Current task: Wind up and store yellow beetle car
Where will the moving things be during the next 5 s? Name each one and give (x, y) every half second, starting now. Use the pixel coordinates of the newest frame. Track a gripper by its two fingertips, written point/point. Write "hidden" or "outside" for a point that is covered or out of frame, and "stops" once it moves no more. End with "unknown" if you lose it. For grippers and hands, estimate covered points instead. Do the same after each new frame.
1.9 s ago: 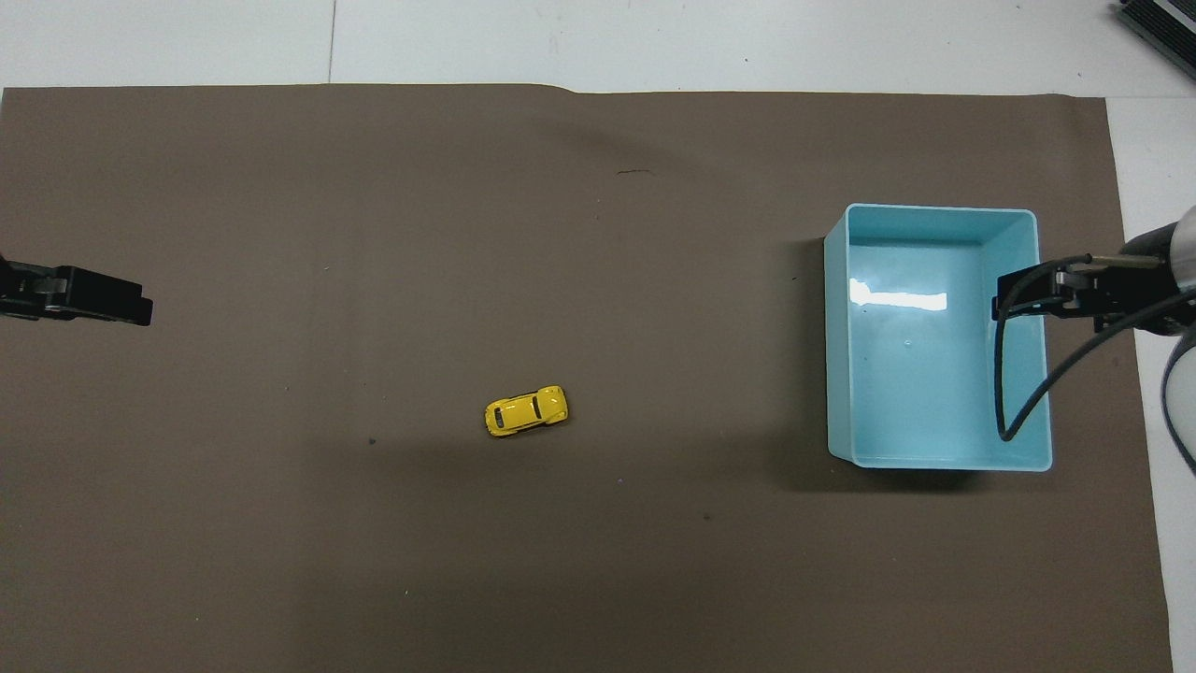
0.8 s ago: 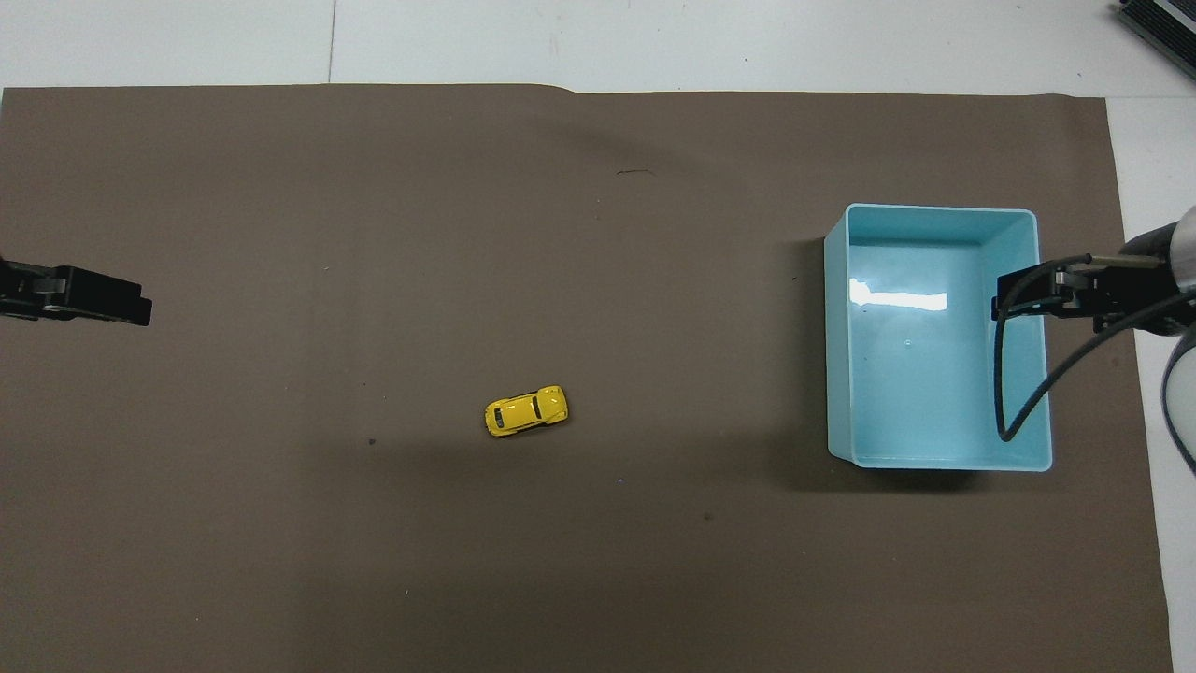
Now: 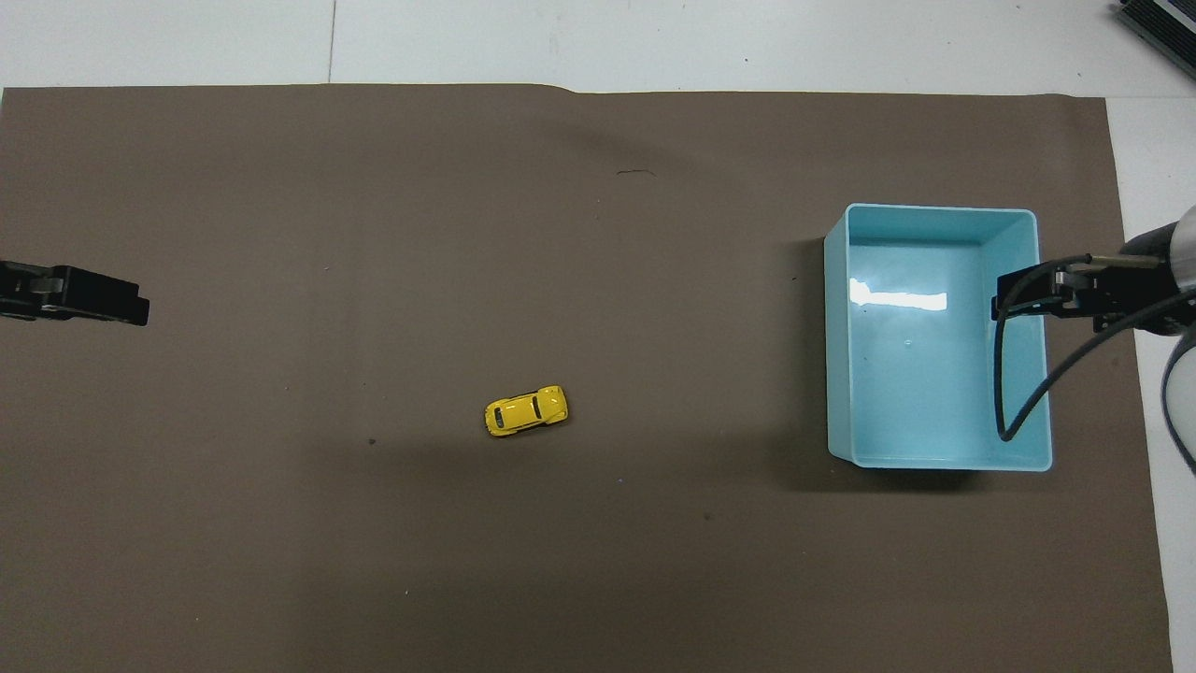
robot's left gripper: (137, 311)/(32, 308) (133, 315)/(28, 317) (139, 309)/(35, 339) (204, 316)/(115, 374) (283, 301)/(222, 378) (307, 297)/(266, 381) (332, 298)/(314, 386) (384, 302)/(395, 384) (454, 312)/(476, 383) (488, 343)/(511, 408) (498, 354)/(526, 417)

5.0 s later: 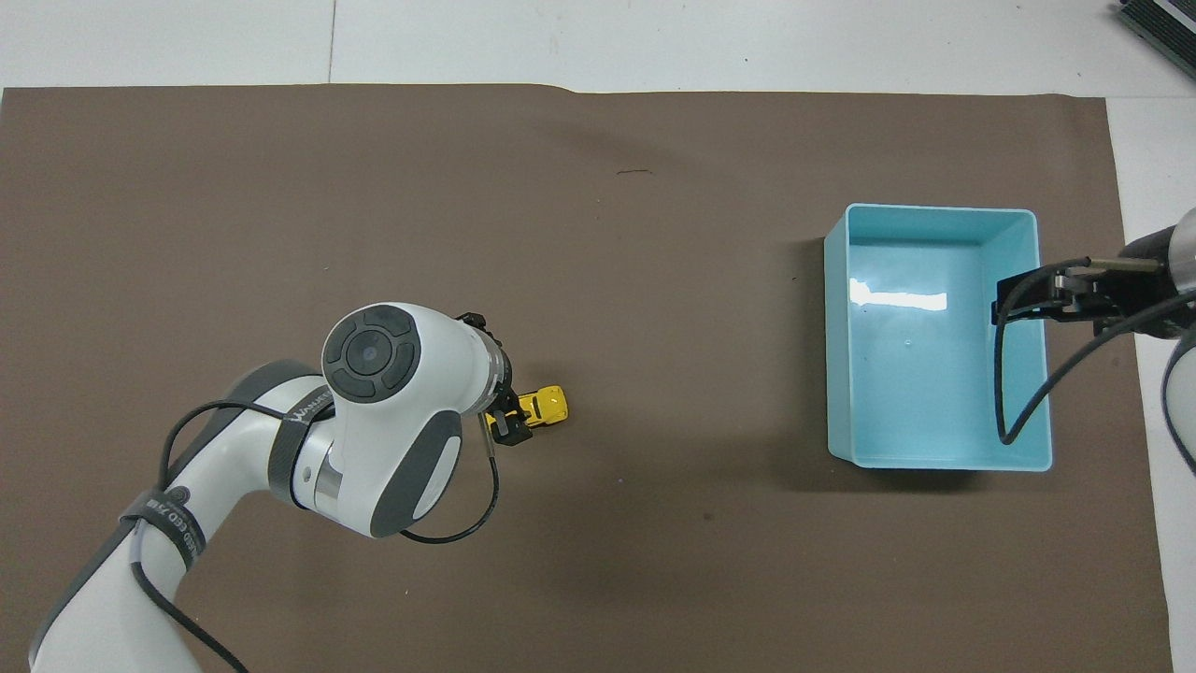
yellow beetle toy car: (527, 411) (527, 411) (527, 411) (525, 411) (514, 409) (488, 405) (443, 402) (432, 402) (446, 398) (466, 392) (705, 336)
robot's left gripper: (499, 356)/(527, 419) (508, 377)/(534, 438) (517, 386)/(535, 432) (522, 394)/(527, 421) (497, 389)/(503, 416) (453, 390)/(462, 416) (424, 388)/(432, 414) (420, 387)/(430, 414) (392, 346)/(416, 407) (378, 333)/(403, 394) (366, 328)/(392, 388)

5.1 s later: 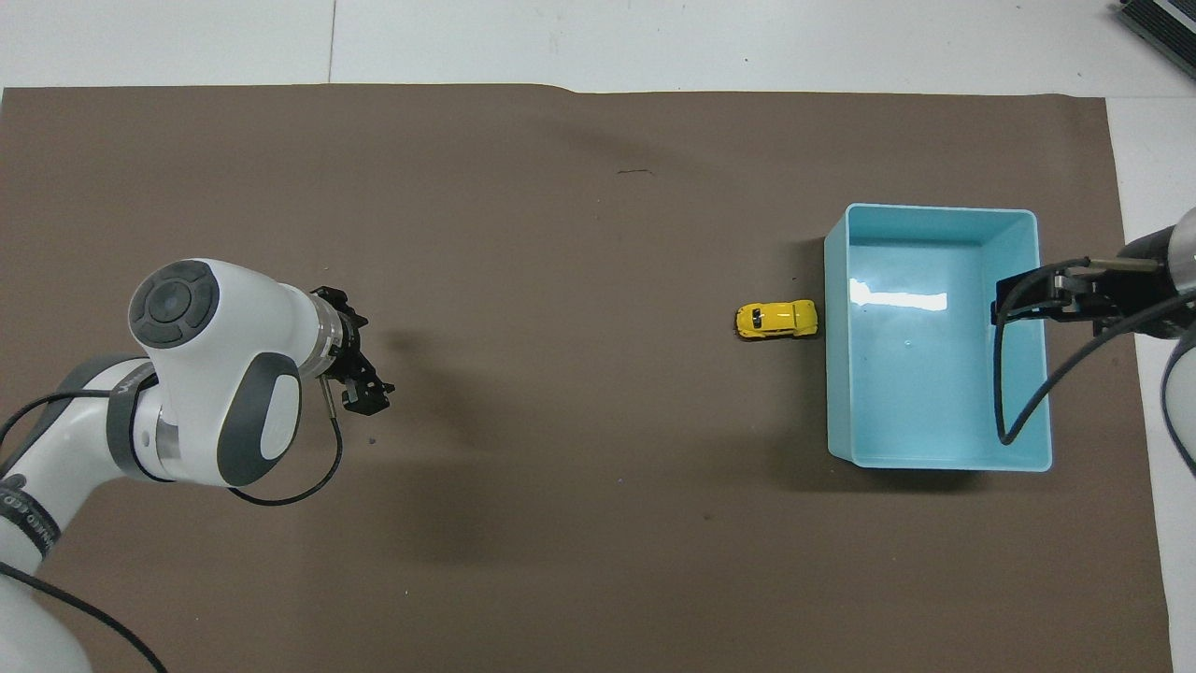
robot's left gripper: (362, 326)/(387, 386) (355, 313)/(374, 376) (327, 276)/(339, 345) (293, 246)/(291, 322) (262, 220)/(229, 294) (241, 204)/(189, 270) (230, 225)/(155, 266) (229, 254)/(143, 271) (210, 262)/(117, 271) (169, 283)/(64, 293) (140, 307)/(27, 317)
robot's right gripper: (1098, 327)/(1002, 313) (1086, 322)/(989, 311) (1005, 310)/(914, 288) (958, 299)/(877, 265) (917, 314)/(850, 261) (878, 325)/(835, 257) (844, 320)/(824, 248) (824, 322)/(812, 254) (789, 333)/(779, 271) (792, 342)/(782, 290) (777, 333)/(770, 303)

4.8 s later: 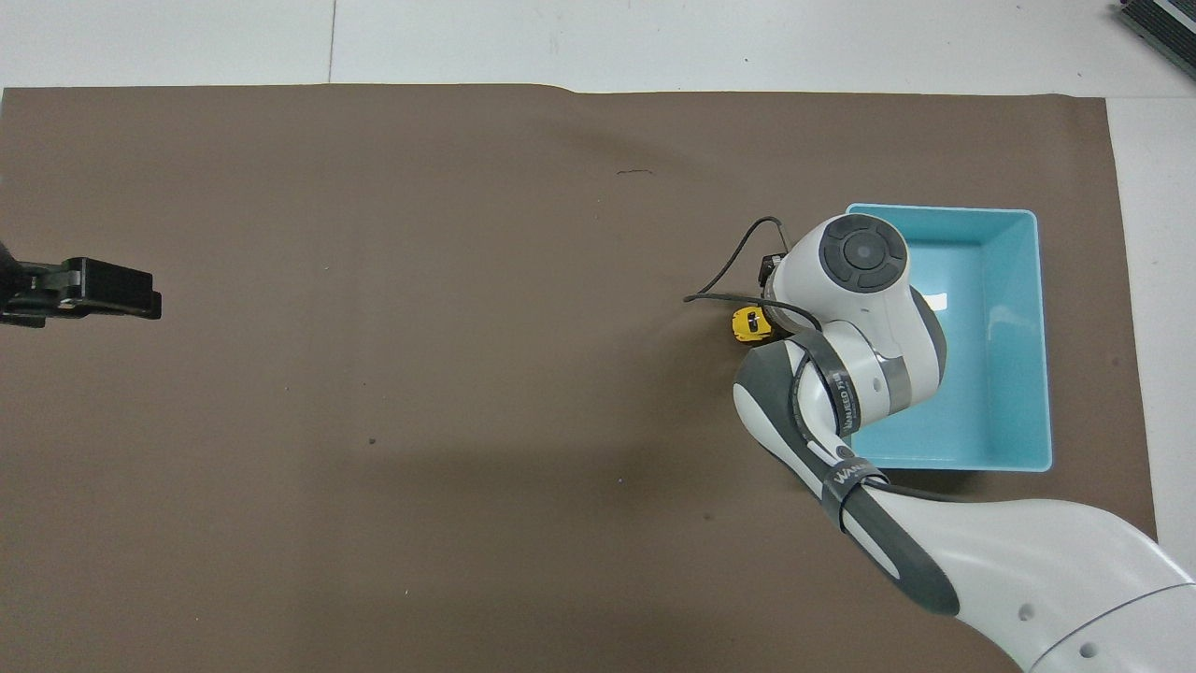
yellow beetle toy car: (772, 322) (771, 314) (798, 316) (867, 315) (937, 313) (993, 310) (979, 321) (949, 335) (928, 351) (925, 356) (923, 361)
robot's right gripper: (787, 331)/(782, 302) (780, 326)/(772, 294) (812, 329)/(796, 296) (855, 334)/(823, 309) (953, 317)/(912, 308) (1021, 313)/(980, 312) (1010, 324)/(971, 323) (977, 335)/(942, 334) (955, 355)/(922, 355) (951, 360)/(919, 360) (949, 363)/(916, 363)

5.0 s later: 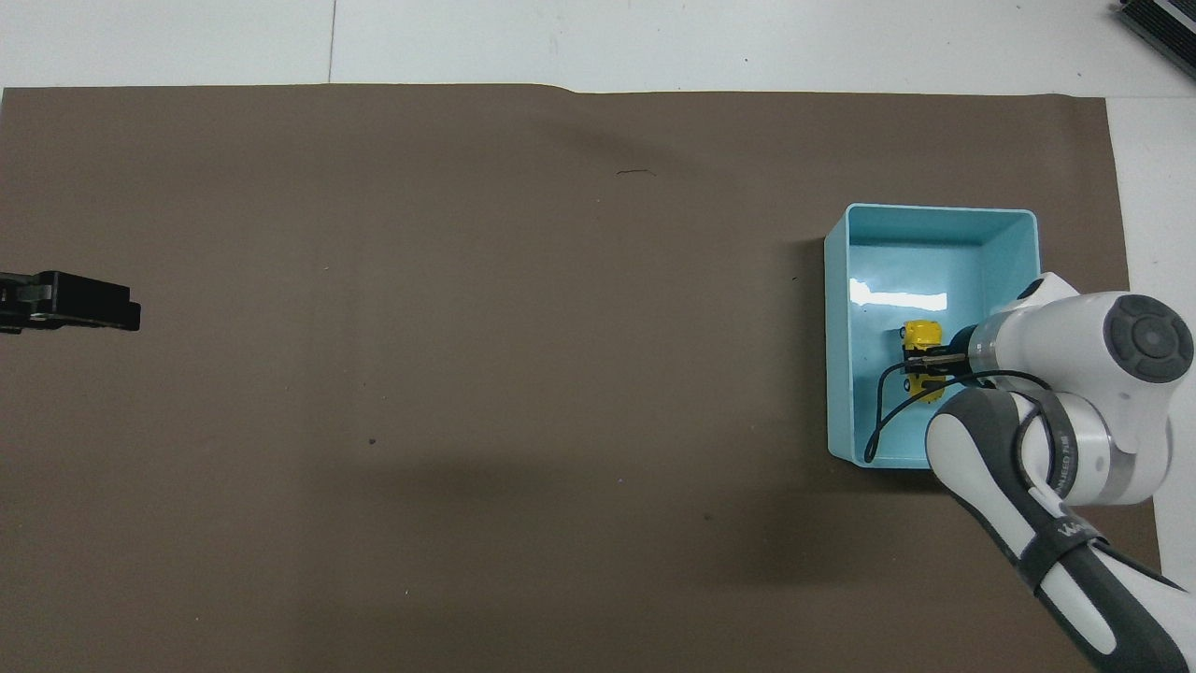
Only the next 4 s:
robot's right gripper: (949, 363)/(916, 363) (977, 354)/(909, 355) (1011, 315)/(937, 315) (1049, 300)/(968, 295) (1080, 309)/(991, 304) (1132, 324)/(1032, 316) (1130, 310)/(1030, 299) stops

